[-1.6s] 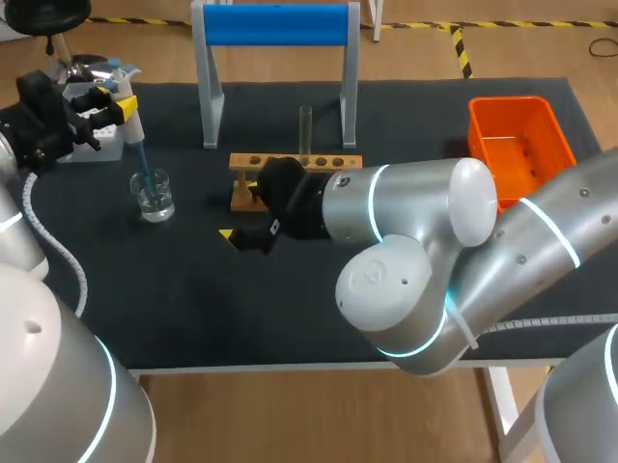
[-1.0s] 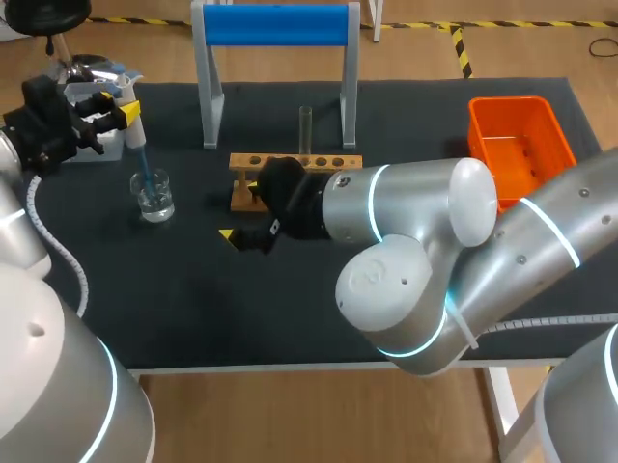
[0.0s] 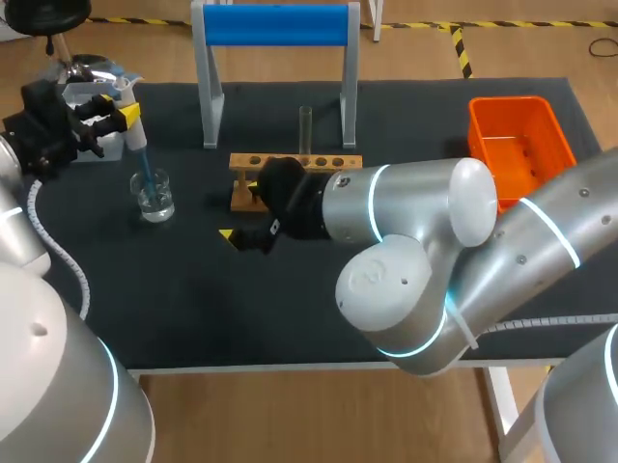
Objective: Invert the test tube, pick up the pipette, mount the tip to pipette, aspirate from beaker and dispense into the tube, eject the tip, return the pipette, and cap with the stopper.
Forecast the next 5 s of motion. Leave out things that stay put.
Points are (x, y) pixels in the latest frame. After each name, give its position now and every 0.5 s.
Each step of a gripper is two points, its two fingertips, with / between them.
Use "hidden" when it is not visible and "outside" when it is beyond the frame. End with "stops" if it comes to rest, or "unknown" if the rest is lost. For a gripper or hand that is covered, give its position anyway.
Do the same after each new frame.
robot's right gripper: (222, 232)/(246, 193) (222, 232)/(246, 193) (222, 232)/(246, 193) (217, 218)/(241, 177) (232, 162)/(256, 122) (229, 109)/(245, 70) (206, 81)/(205, 44) (168, 60)/(164, 47) (135, 51)/(135, 51) (118, 54)/(118, 54) (105, 56)/(105, 56)

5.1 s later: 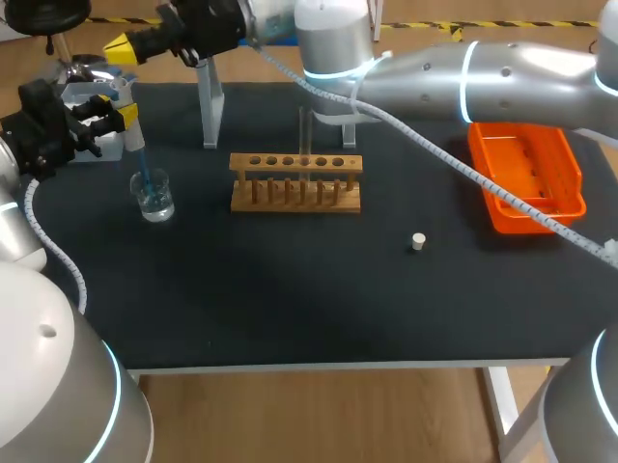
robot's right gripper: (102, 56)/(102, 56) (97, 60)/(97, 60) (96, 65)/(96, 65) (96, 67)/(96, 67) (97, 71)/(97, 70) (99, 77)/(99, 77) (101, 84)/(101, 84) (101, 83)/(101, 83) (105, 60)/(97, 45) (173, 49)/(158, 17) (254, 60)/(242, 29)

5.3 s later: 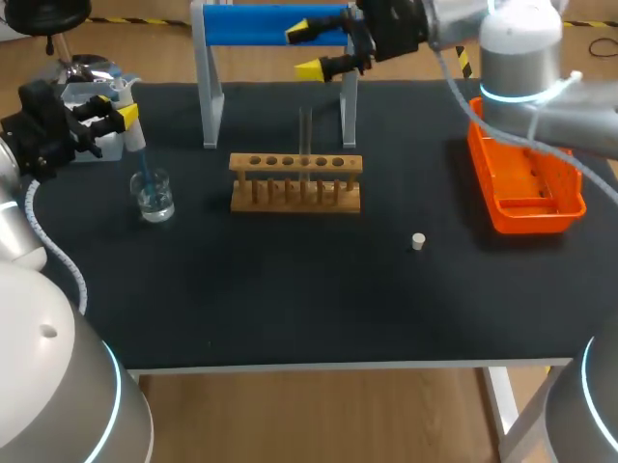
robot's left gripper: (126, 99)/(135, 106) (126, 99)/(135, 106) (126, 99)/(135, 106) (126, 99)/(135, 106) (126, 99)/(135, 106) (126, 99)/(135, 106) (126, 99)/(135, 106) (126, 99)/(135, 106) (126, 99)/(135, 106) (126, 99)/(135, 106) (125, 85)/(135, 93)
robot's right gripper: (292, 72)/(284, 41) (321, 92)/(318, 60) (329, 121)/(326, 87) (329, 145)/(325, 109) (322, 150)/(320, 116) (305, 152)/(303, 119) (296, 150)/(294, 116) (293, 152)/(292, 118) stops

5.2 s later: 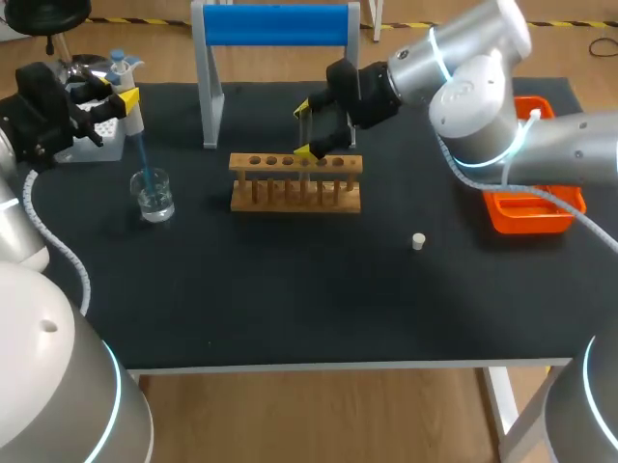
white and blue pipette: (132, 117) (136, 97) (155, 72) (193, 35) (232, 9) (263, 5) (289, 2) (297, 3) (296, 8) (296, 12) (294, 14)
robot's left gripper: (127, 81)/(136, 89) (127, 61)/(137, 70) (153, 32)/(162, 41) outside outside outside outside outside outside outside outside

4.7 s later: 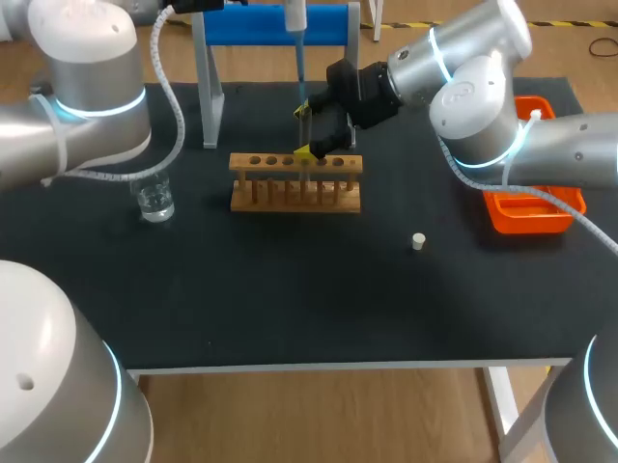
white and blue pipette: (295, 14) (294, 14) (297, 16) (299, 23) (296, 22) (300, 29) (307, 33) (310, 37) (310, 40) (308, 43) (308, 45)
robot's left gripper: outside outside outside outside outside outside outside outside/(323, 4) outside/(322, 7) (317, 0)/(321, 9) (317, 3)/(321, 12)

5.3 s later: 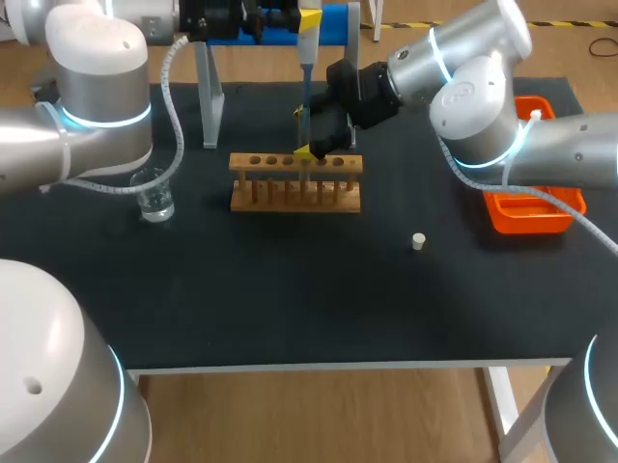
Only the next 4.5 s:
robot's right gripper: (294, 155)/(293, 121) (294, 155)/(293, 121) (294, 155)/(293, 121) (294, 155)/(293, 121) (294, 155)/(294, 120) (314, 154)/(312, 116) (354, 132)/(356, 91) (383, 78)/(387, 36) (370, 26)/outside outside

